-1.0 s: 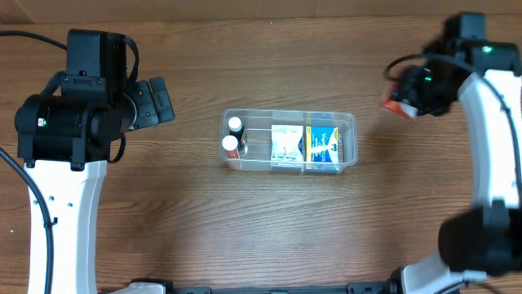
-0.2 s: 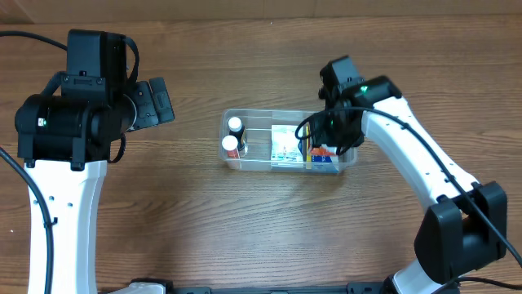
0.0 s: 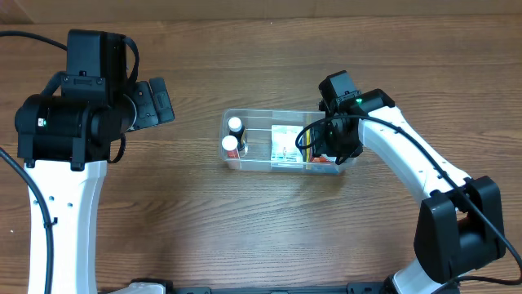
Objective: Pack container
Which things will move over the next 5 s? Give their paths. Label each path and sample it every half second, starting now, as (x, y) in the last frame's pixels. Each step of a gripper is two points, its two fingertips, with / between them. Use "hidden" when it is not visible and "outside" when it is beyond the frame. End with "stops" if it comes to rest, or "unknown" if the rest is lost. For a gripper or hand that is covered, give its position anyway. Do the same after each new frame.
robot's left gripper: (108, 113)/(161, 99) (108, 113)/(161, 99) (108, 113)/(161, 99) (108, 113)/(161, 99) (108, 113)/(161, 99) (108, 111)/(161, 98) (105, 102)/(158, 88) (118, 125)/(167, 113) (131, 168)/(177, 158) (135, 187)/(179, 177) (135, 188)/(179, 178)
robot's right gripper: (314, 152)/(336, 151) (310, 148)/(348, 146) (363, 96)/(387, 100) (360, 125)/(377, 128) (355, 123)/(372, 126) (355, 93)/(396, 99) (406, 70)/(418, 73) (427, 95)/(436, 98) (420, 171)/(442, 178) (407, 177)/(453, 192) (407, 177)/(453, 192)

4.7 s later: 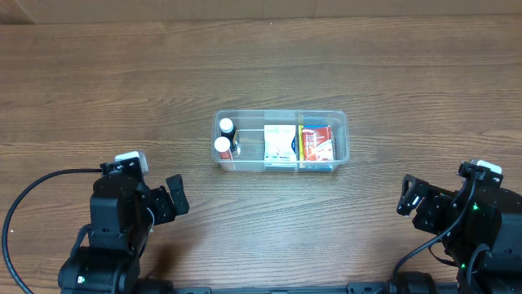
robot's left gripper: (135, 188)/(179, 178) (135, 189)/(179, 179) (135, 189)/(179, 179) (135, 189)/(179, 179) (135, 189)/(179, 179) (135, 190)/(179, 179) (132, 200)/(176, 190) (122, 172)/(169, 170) (132, 174)/(177, 173) stops
robot's right gripper: (407, 177)/(453, 192) (407, 178)/(453, 192) (388, 169)/(430, 171) (378, 164)/(421, 162) stops

